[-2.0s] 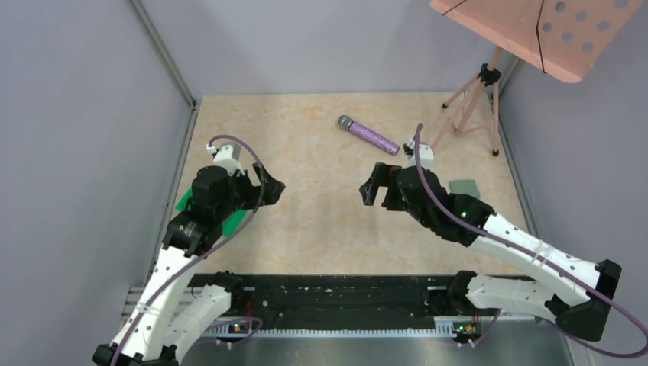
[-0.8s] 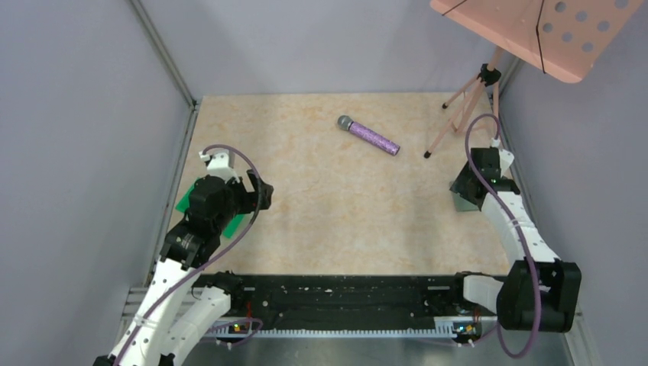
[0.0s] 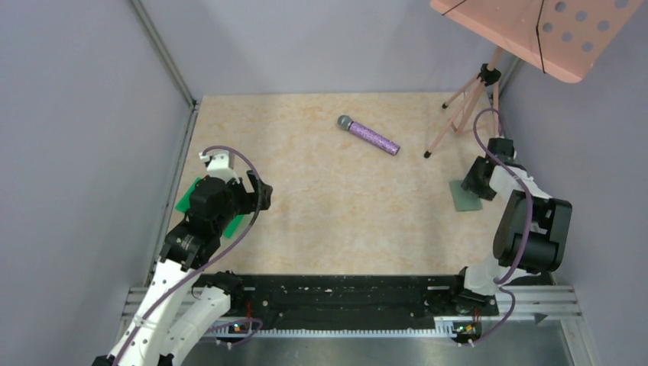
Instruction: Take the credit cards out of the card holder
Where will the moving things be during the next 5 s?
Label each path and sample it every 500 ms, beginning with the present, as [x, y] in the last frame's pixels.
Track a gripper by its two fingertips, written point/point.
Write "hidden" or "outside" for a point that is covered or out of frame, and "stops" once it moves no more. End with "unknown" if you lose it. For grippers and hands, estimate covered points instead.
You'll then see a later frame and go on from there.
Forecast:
grey-green card holder: [466, 195] [466, 192] [465, 190] [452, 188] [411, 204] [376, 231] [377, 236] [377, 236] [378, 235] [376, 233] [359, 233]
robot's left gripper: [243, 191]/[270, 188] [242, 191]/[269, 187] [241, 190]/[269, 187] [241, 190]/[269, 187] [241, 190]/[269, 188] [276, 204]/[297, 203] [317, 223]/[336, 223] [318, 214]/[337, 213] [309, 213]/[328, 211] [309, 214]/[328, 212] [315, 226]/[333, 224]
robot's right gripper: [466, 190]/[477, 196] [466, 188]/[476, 194] [468, 188]/[474, 191] [458, 186]/[462, 188] [416, 195]/[421, 196] [381, 225]/[383, 225] [378, 224]/[378, 224] [380, 226]/[385, 226] [379, 231]/[385, 230] [381, 228]/[381, 228] [365, 231]/[365, 231]

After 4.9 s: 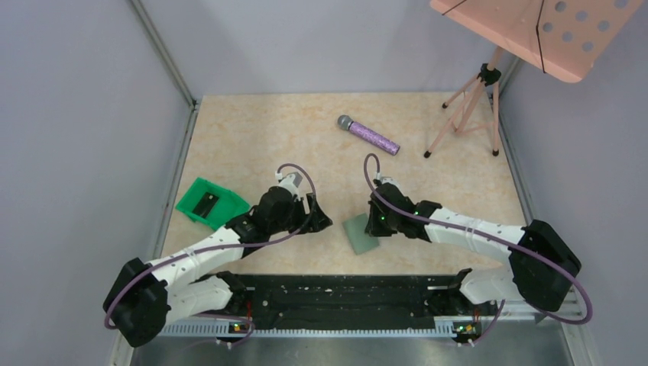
grey-green card holder: [360, 234] [350, 230] [350, 233] [350, 235] [350, 235] [350, 235] [350, 235] [354, 235] [355, 233] [346, 230] [346, 225]
robot's left gripper: [314, 224]/[331, 222] [325, 229]/[342, 227] [338, 230]/[344, 229] [343, 229]/[343, 229] [343, 229]/[343, 229] [342, 229]/[342, 229] [339, 230]/[339, 230] [334, 233]/[339, 231] [326, 231]/[341, 228] [326, 227]/[340, 223] [321, 228]/[334, 225]
robot's right gripper: [366, 231]/[366, 231] [356, 227]/[356, 227] [353, 229]/[353, 229] [355, 231]/[355, 231] [354, 234]/[363, 235] [355, 234]/[357, 234] [365, 234]/[365, 234] [374, 233]/[374, 233] [368, 225]/[368, 225] [357, 219]/[357, 219] [379, 222]/[379, 222]

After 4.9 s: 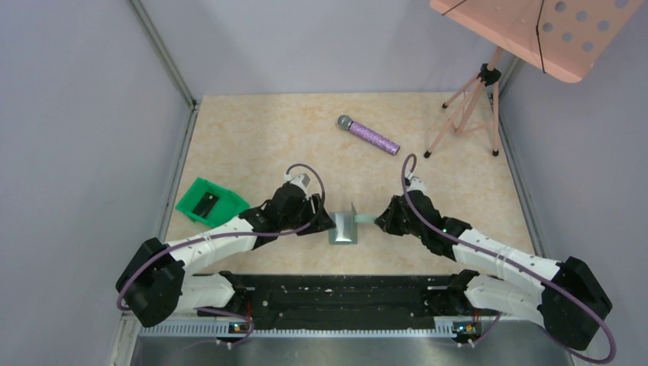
grey-green card holder: [345, 225] [353, 225] [351, 225] [351, 225] [354, 226] stops
robot's left gripper: [321, 228]/[335, 225] [321, 226]/[334, 224] [328, 225]/[340, 223] [361, 224]/[369, 224] [369, 219]/[377, 219] [364, 206]/[373, 205] [329, 202]/[339, 199] [329, 221]/[334, 220] [341, 221]/[345, 221] [363, 223]/[367, 223] [372, 223]/[376, 223]
robot's right gripper: [376, 220]/[376, 220] [394, 231]/[394, 231] [386, 209]/[391, 211] [382, 204]/[386, 205] [373, 218]/[374, 218] [373, 226]/[374, 227] [379, 231]/[380, 231] [380, 232]/[382, 233] [383, 234]/[384, 234] [384, 230]/[386, 230] [374, 226]/[375, 227]

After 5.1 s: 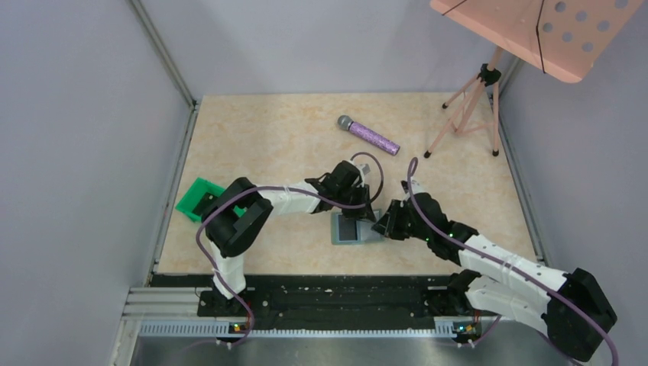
robot's left gripper: [372, 220]/[375, 220] [356, 206]/[361, 205] [342, 223]/[345, 223] [340, 229]/[342, 228] stops
robot's right gripper: [372, 227]/[374, 227] [375, 238]/[377, 238] [361, 222]/[363, 223] [355, 225]/[357, 226] [354, 230]/[357, 231] [353, 230]/[356, 231] [353, 230]/[357, 231] [356, 232]/[358, 232] [357, 234]/[358, 234] stops

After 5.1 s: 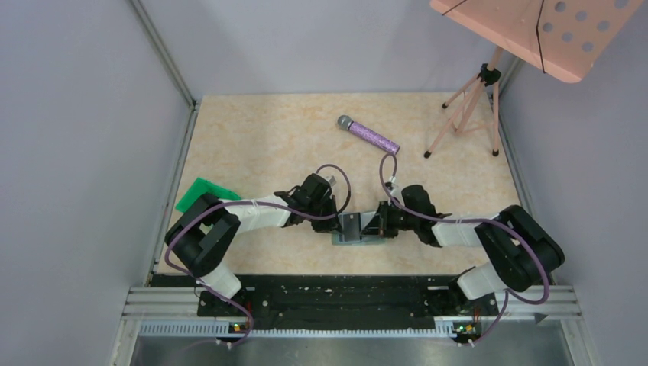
black credit card: [352, 227] [358, 226] [367, 225] [367, 225] [361, 225] [357, 225] [348, 215] [319, 192] [246, 174] hidden hidden
robot's left gripper: [342, 232]/[343, 232] [342, 233]/[343, 232] [341, 232]/[342, 232] [339, 219]/[354, 218] [345, 205]/[357, 209] [350, 214]/[358, 218] [357, 216]/[357, 216] [318, 179]/[318, 179] [224, 173]/[224, 173] [179, 199]/[179, 199] [190, 196]/[190, 196]
robot's right gripper: [361, 233]/[361, 233] [367, 232]/[367, 232] [374, 231]/[374, 231] [375, 230]/[375, 230] [371, 232]/[371, 232] [368, 230]/[368, 230] [368, 232]/[368, 232] [368, 212]/[374, 209] [364, 213]/[371, 212] stops

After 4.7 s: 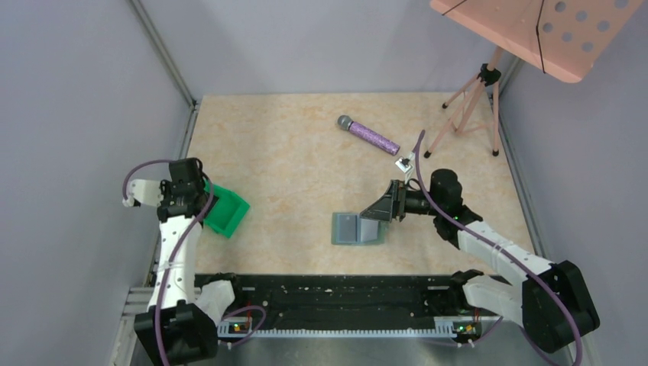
robot's left gripper: [180, 196]/[180, 196] [192, 194]/[192, 194] [196, 197]/[196, 197] [198, 196]/[198, 196] [196, 192]/[196, 192] [194, 196]/[194, 196] [191, 202]/[196, 189] [187, 199]/[193, 183] [225, 177]/[234, 167] [296, 211]/[304, 207] [293, 215]/[302, 211]
robot's right gripper: [361, 214]/[367, 211] [361, 213]/[367, 210] [361, 213]/[368, 211] [361, 213]/[368, 211] [361, 213]/[368, 212] [361, 212]/[368, 210] [362, 214]/[369, 212] [363, 214]/[371, 213] [357, 212]/[367, 214] [350, 225]/[358, 227] [350, 229]/[362, 229]

